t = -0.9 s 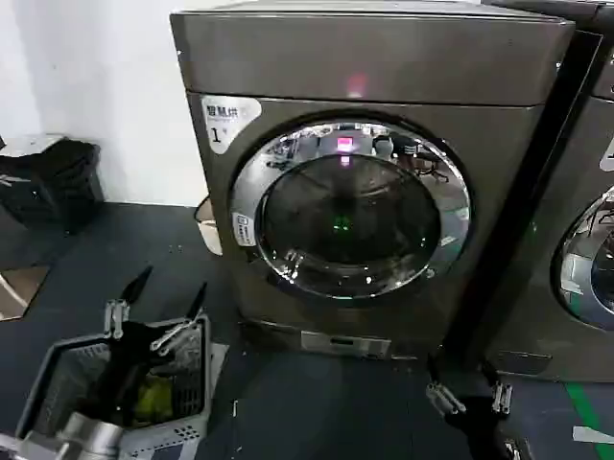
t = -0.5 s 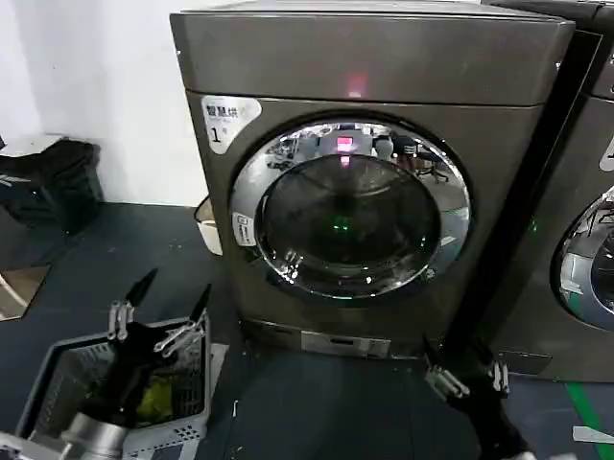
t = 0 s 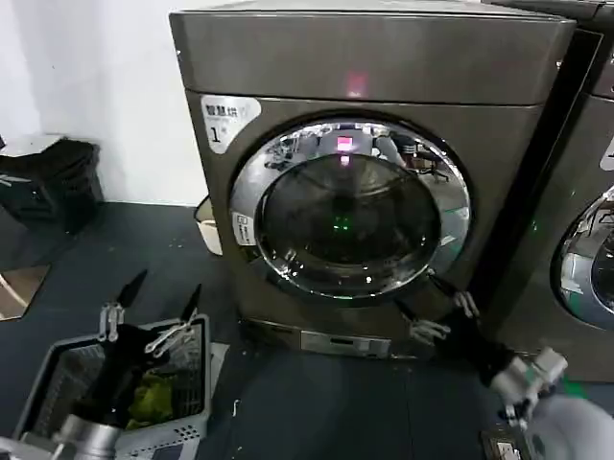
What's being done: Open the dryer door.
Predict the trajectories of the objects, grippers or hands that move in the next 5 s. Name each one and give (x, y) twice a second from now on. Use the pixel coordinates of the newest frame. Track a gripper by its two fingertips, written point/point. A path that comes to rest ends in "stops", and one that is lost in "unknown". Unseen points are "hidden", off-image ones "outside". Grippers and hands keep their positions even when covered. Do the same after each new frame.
round glass dryer door: (349, 210) (349, 210) (349, 210) (349, 210) (350, 209) (350, 216) (348, 228) (345, 240) (347, 255) (354, 271) (382, 293)
left gripper: (148, 269)/(201, 284) (146, 271)/(200, 286) (146, 270)/(200, 286) (148, 271)/(202, 287) (151, 272)/(204, 289) (153, 264)/(201, 281) (154, 250)/(197, 265) (155, 236)/(192, 249) (207, 227)/(237, 242) (277, 236)/(302, 257) (334, 251)/(358, 284)
right gripper: (394, 300)/(429, 275) (328, 282)/(361, 255) (276, 278)/(309, 238) (244, 262)/(277, 230) (230, 254)/(262, 227) (237, 280)/(264, 248) (252, 326)/(273, 283) (267, 372)/(282, 319) (321, 380)/(333, 326) outside outside

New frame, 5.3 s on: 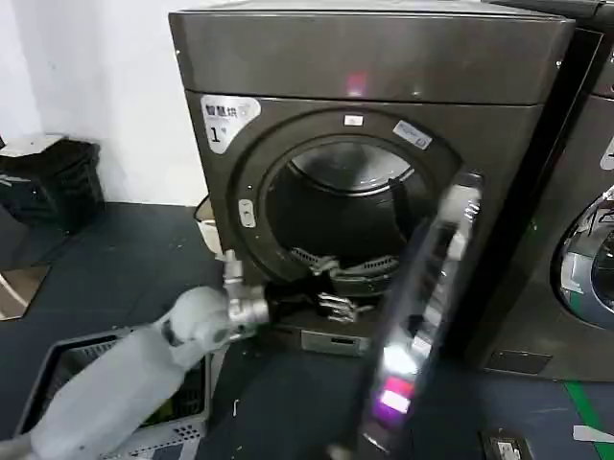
round glass dryer door: (417, 312) (531, 330) (571, 320) (583, 302) (583, 290) stops
left gripper: (365, 257)/(391, 301) (451, 276)/(472, 326) (499, 266)/(526, 320) (508, 252)/(531, 307) (414, 225)/(447, 264) (289, 257)/(306, 307) (185, 297)/(188, 339) (130, 317)/(130, 360) (118, 323)/(115, 368) (116, 328)/(110, 373) (116, 332)/(107, 378)

